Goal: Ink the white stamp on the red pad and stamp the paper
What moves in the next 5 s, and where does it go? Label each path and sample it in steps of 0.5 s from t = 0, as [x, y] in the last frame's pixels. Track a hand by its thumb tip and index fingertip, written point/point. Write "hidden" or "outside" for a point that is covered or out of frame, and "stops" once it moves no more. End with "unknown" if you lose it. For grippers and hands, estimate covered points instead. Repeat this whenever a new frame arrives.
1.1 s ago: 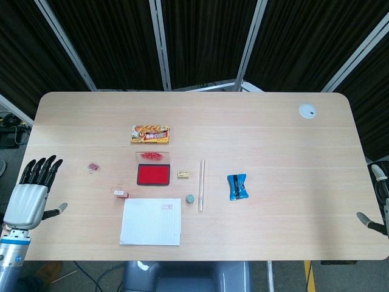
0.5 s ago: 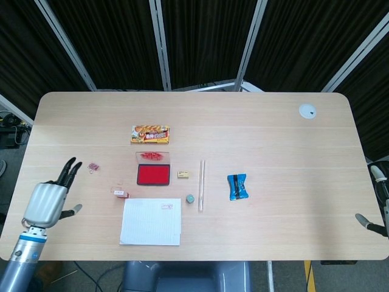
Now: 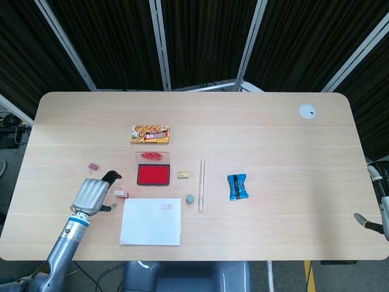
white stamp: [121, 194] [121, 194] [121, 194] [121, 194] [124, 194] [133, 180] [144, 170] [149, 170] [151, 173] stops
left robot hand: [117, 204]/[121, 178] [120, 201]/[123, 185] [120, 199]/[122, 188] [121, 197]/[122, 190] [123, 196]/[123, 189] [132, 182]/[132, 176] [145, 172]/[145, 166] [150, 172]/[150, 166] [152, 174]/[152, 169] stops
right robot hand: [354, 214]/[368, 166] [354, 214]/[368, 166] [354, 214]/[368, 166] [355, 214]/[368, 166] [355, 214]/[368, 166] [354, 213]/[369, 165] [359, 212]/[375, 164] [366, 211]/[385, 163] stops

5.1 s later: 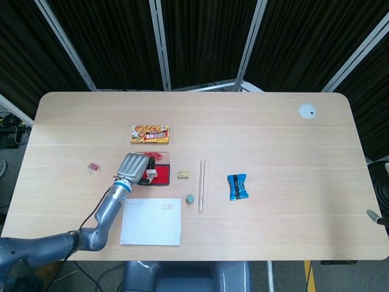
white stamp: [152, 173] [146, 183] [141, 199] [145, 204] [147, 205] [147, 206] [147, 206] [147, 206] [146, 201] [136, 191] [123, 186]
left robot hand: [153, 175]/[153, 169] [147, 185]/[147, 178] [143, 201]/[143, 194] [147, 205]/[147, 199] [149, 207]/[149, 201] [149, 207]/[149, 202] [149, 207]/[149, 202] [149, 207]/[149, 202] [147, 203]/[147, 198] [137, 193]/[137, 187] [124, 187]/[124, 181]

